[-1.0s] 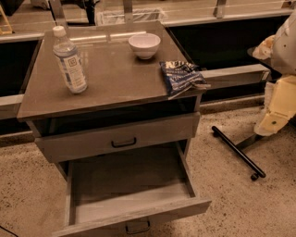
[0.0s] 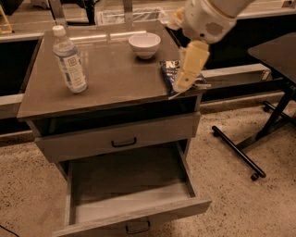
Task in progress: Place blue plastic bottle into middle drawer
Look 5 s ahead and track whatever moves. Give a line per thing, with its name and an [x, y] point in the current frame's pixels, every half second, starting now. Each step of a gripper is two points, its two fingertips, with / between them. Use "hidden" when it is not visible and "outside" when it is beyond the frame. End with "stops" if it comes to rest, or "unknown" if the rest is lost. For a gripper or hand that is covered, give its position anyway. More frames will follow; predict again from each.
clear plastic bottle with blue label: [70, 62] [70, 62] [70, 62] [62, 66] [57, 69] [53, 71] [55, 62] [85, 83] [95, 92] [120, 116] [143, 136]
robot gripper with yellow fingers: [177, 89]/[168, 25] [120, 71]/[114, 11] [85, 66]/[79, 8] [58, 79]/[60, 37] [45, 81]/[49, 49] [39, 76]/[43, 51] [41, 68]/[46, 39] [72, 89]/[77, 59] [82, 98]/[89, 69] [110, 123]/[115, 96] [133, 144]/[137, 118]

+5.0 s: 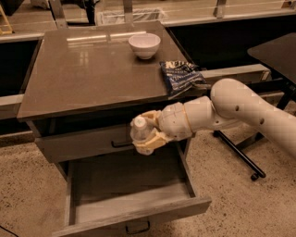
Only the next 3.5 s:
clear plastic bottle with blue label: [143, 136] [144, 138] [147, 147] [152, 159] [157, 171] [155, 179] [155, 183] [154, 182]
robot gripper with yellow fingers: [133, 144]/[137, 118] [134, 145]/[138, 120] [138, 153]/[142, 130] [143, 163]/[147, 145] [149, 174]/[153, 159] [148, 181]/[154, 164] [150, 189]/[154, 167] [152, 193]/[156, 155]

